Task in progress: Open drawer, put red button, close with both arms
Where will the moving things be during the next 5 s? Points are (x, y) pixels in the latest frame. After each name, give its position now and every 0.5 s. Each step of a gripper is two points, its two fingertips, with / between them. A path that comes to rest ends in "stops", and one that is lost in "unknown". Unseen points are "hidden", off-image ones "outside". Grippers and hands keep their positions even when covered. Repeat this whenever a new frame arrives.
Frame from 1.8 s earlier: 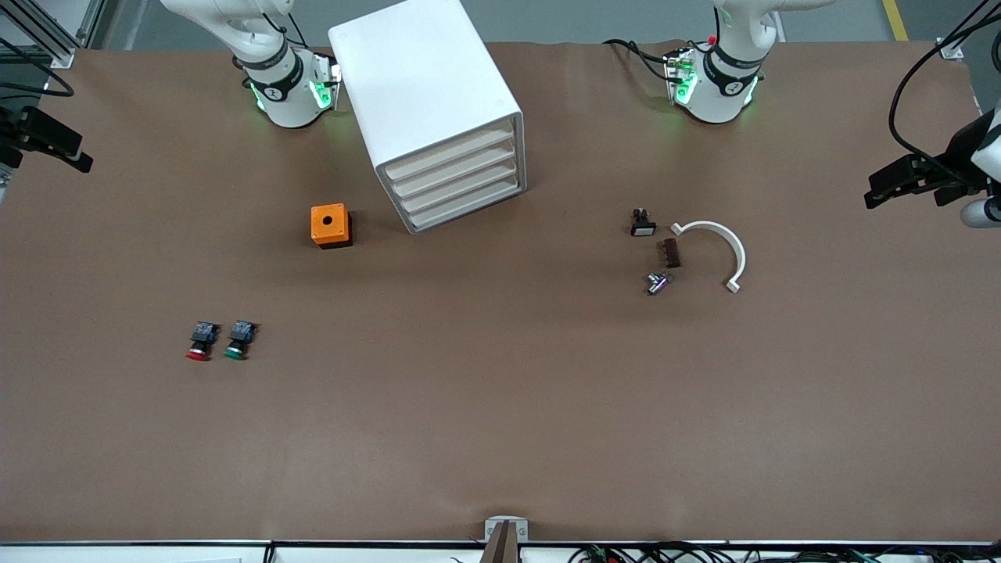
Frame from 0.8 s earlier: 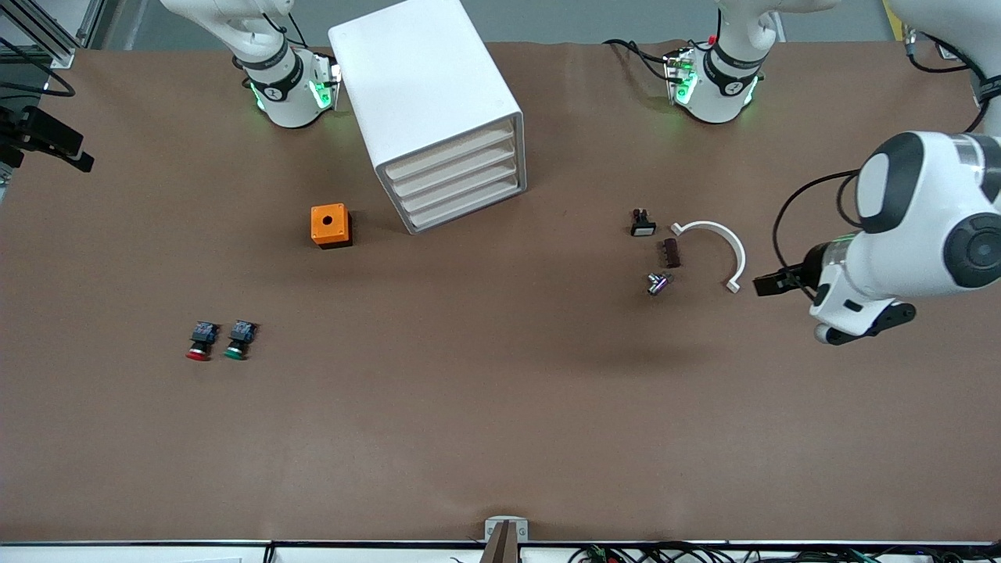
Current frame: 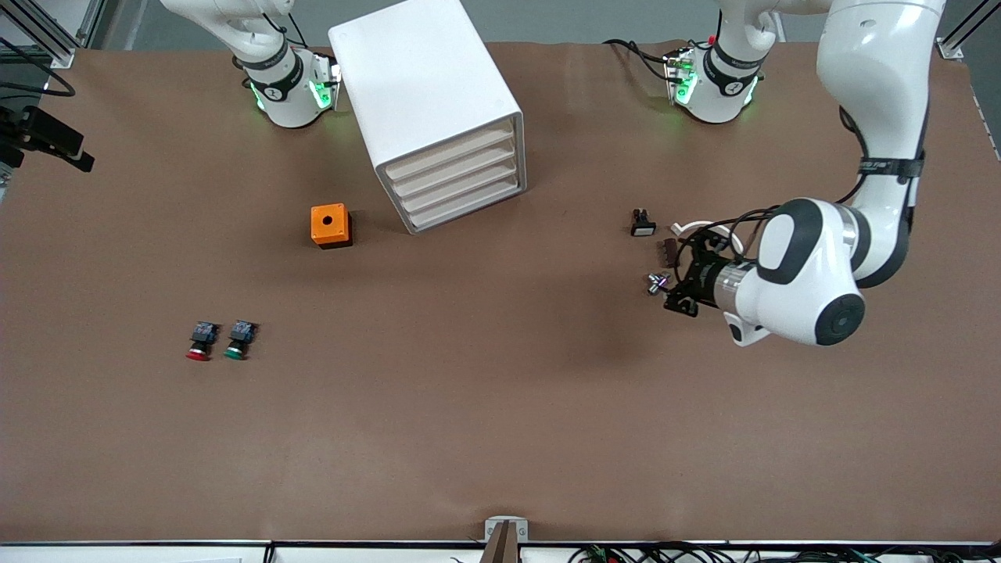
white drawer: (432, 117) (432, 117) (432, 117) (432, 117) (432, 117) (432, 117) (432, 117) (432, 117) (435, 126) (445, 148) (454, 168)
robot's left gripper: (662, 287)/(681, 243) (607, 275)/(612, 234) (547, 228)/(550, 196) (511, 189)/(513, 163) (502, 175)/(503, 161) (487, 156)/(488, 142) (487, 151)/(487, 143) (487, 148)/(487, 145) (490, 153)/(490, 150) (503, 175)/(503, 172) (517, 199)/(517, 195)
robot's right gripper: (23, 161)/(89, 166) (23, 161)/(89, 165) (21, 161)/(87, 165) (34, 175)/(97, 181) (66, 248)/(119, 256) (114, 298)/(161, 304) (153, 323)/(196, 329) (160, 334)/(201, 339) (167, 333)/(206, 338) (176, 332)/(215, 337) (187, 332)/(216, 336)

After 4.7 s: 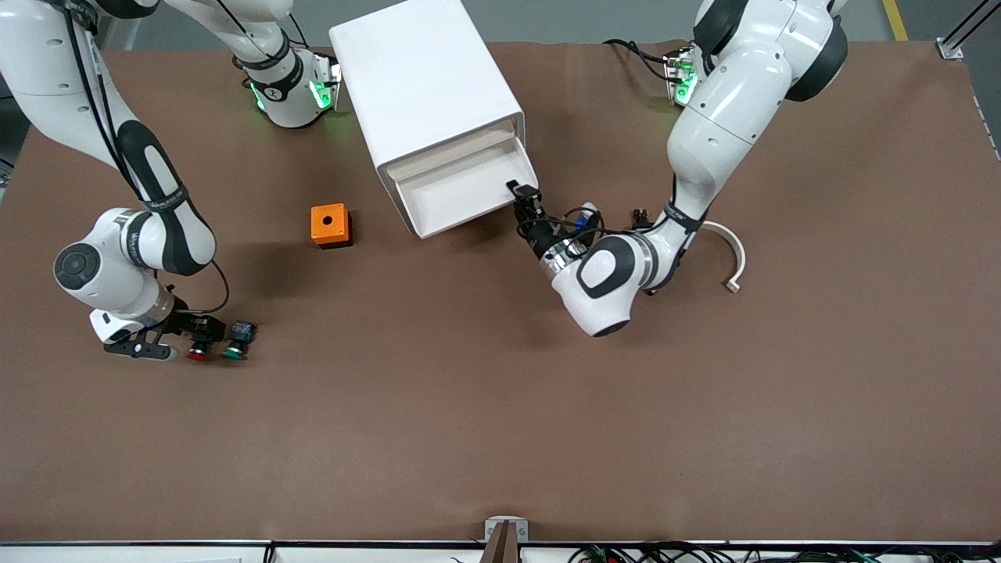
red push button: (202, 341) (200, 341) (215, 334) (313, 287) (414, 230) (457, 196) (482, 182) (481, 190) (480, 195) (486, 198) (490, 200)
robot's left gripper: (509, 186)/(509, 183) (517, 199)/(518, 195) (520, 215)/(525, 192) (543, 248)/(560, 213) (571, 264)/(598, 228) (586, 280)/(616, 246) (575, 309)/(606, 276) (568, 312)/(600, 280) (564, 314)/(597, 283) (559, 320)/(593, 291) (540, 317)/(576, 290)
robot's right gripper: (179, 331)/(218, 336) (194, 334)/(212, 336) (212, 324)/(229, 327) (311, 273)/(328, 282) (421, 215)/(436, 227) (464, 179)/(476, 193) (489, 169)/(502, 183) (483, 179)/(495, 193) (478, 180)/(490, 194) (488, 182)/(500, 196) (491, 181)/(507, 201)

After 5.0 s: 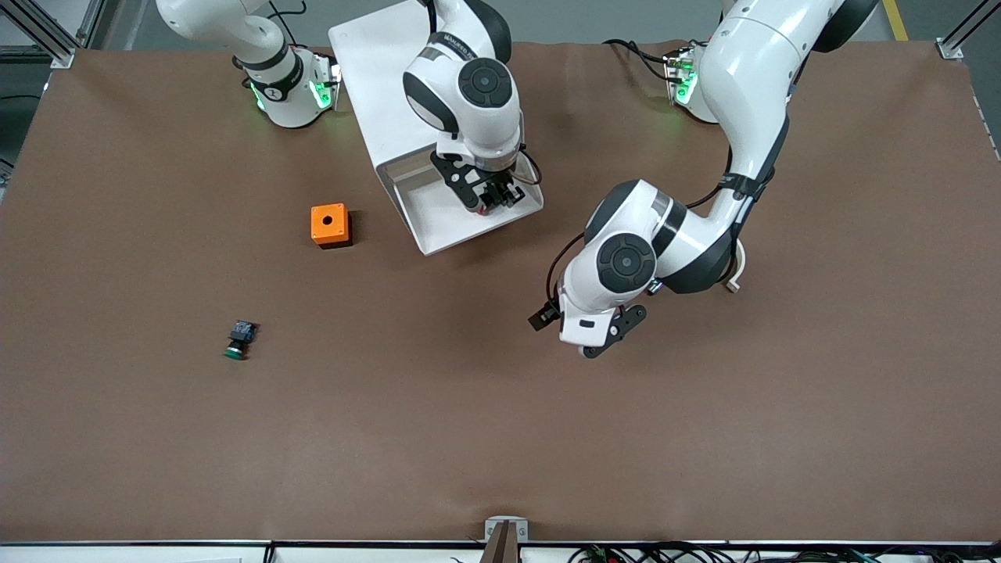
red push button: (490, 200) (490, 200) (490, 200) hidden hidden hidden (469, 161) hidden hidden hidden hidden
white drawer: (457, 174) (457, 174) (457, 174) (456, 172) (450, 160) (444, 146) (438, 134) (433, 121) (433, 120) (439, 134) (444, 147)
robot's left gripper: (541, 318)/(576, 290) (520, 303)/(557, 278) (491, 277)/(530, 256) (468, 249)/(508, 232) (457, 234)/(496, 217) (444, 221)/(482, 201) (435, 210)/(471, 189) (427, 200)/(463, 179) (420, 194)/(455, 171) (418, 194)/(452, 171) (463, 258)/(498, 231)
robot's right gripper: (491, 182)/(506, 200) (477, 161)/(511, 191) (399, 182)/(448, 200) (243, 205)/(302, 212) (74, 220)/(135, 217) (25, 222)/(84, 218) (39, 229)/(98, 225) (56, 217)/(115, 217) (27, 207)/(88, 211) (15, 186)/(75, 189) (5, 173)/(68, 173)

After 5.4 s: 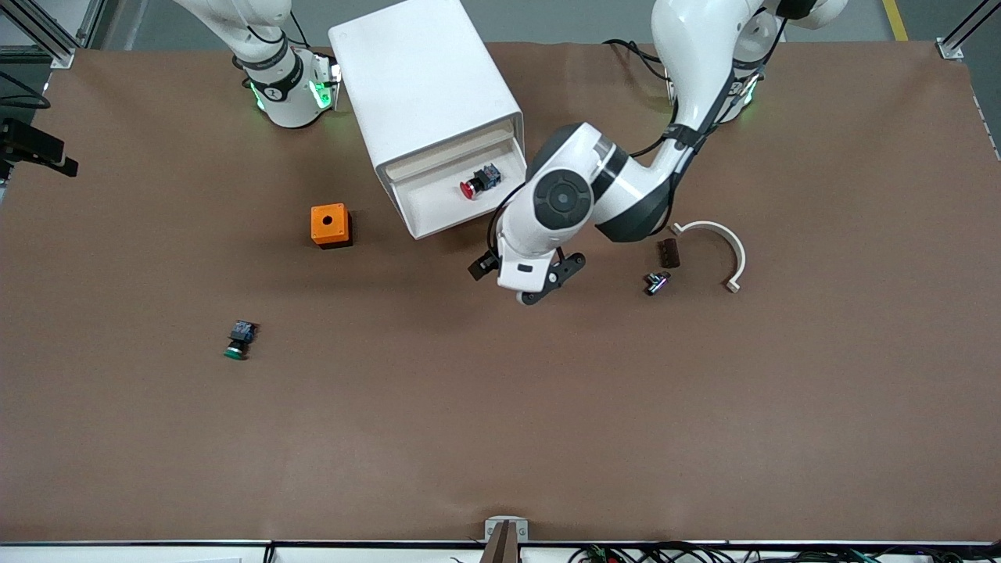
white drawer: (449, 158) (448, 157) (444, 147) (435, 123) stops
robot's left gripper: (481, 269)/(518, 243) (469, 251)/(507, 231) (447, 224)/(484, 205) (426, 203)/(462, 181) (425, 200)/(460, 178) (421, 194)/(456, 170) (431, 219)/(464, 193) (508, 266)/(545, 236) (669, 267)/(714, 243) (830, 216)/(886, 212) (859, 200)/(915, 197)
robot's right gripper: (10, 172)/(74, 170) (16, 164)/(79, 161) (26, 159)/(89, 154) (20, 153)/(87, 149) (28, 147)/(93, 145) stops

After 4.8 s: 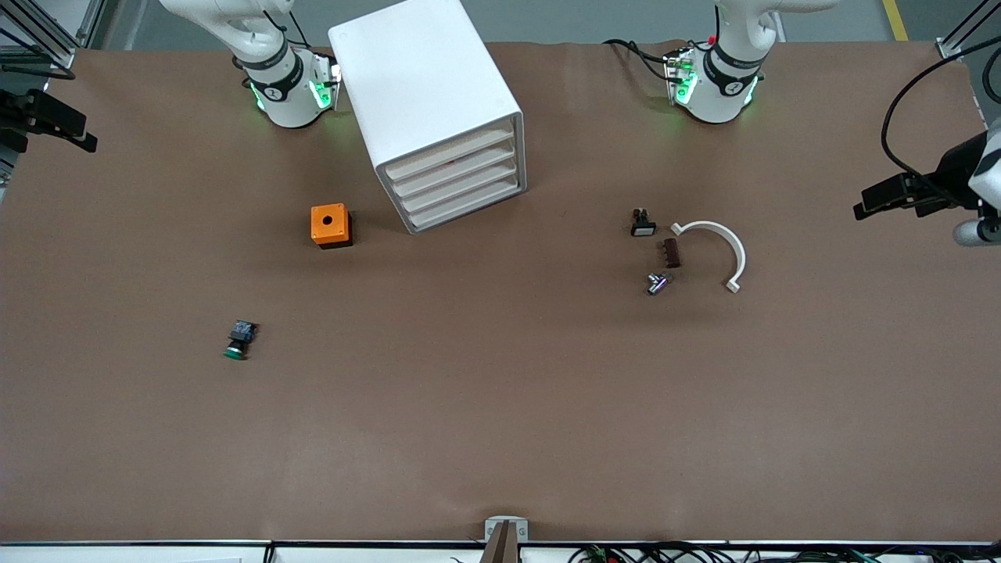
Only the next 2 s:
robot's left gripper: (858, 214)/(914, 211) (870, 183)/(930, 182) (879, 176)/(942, 175) stops

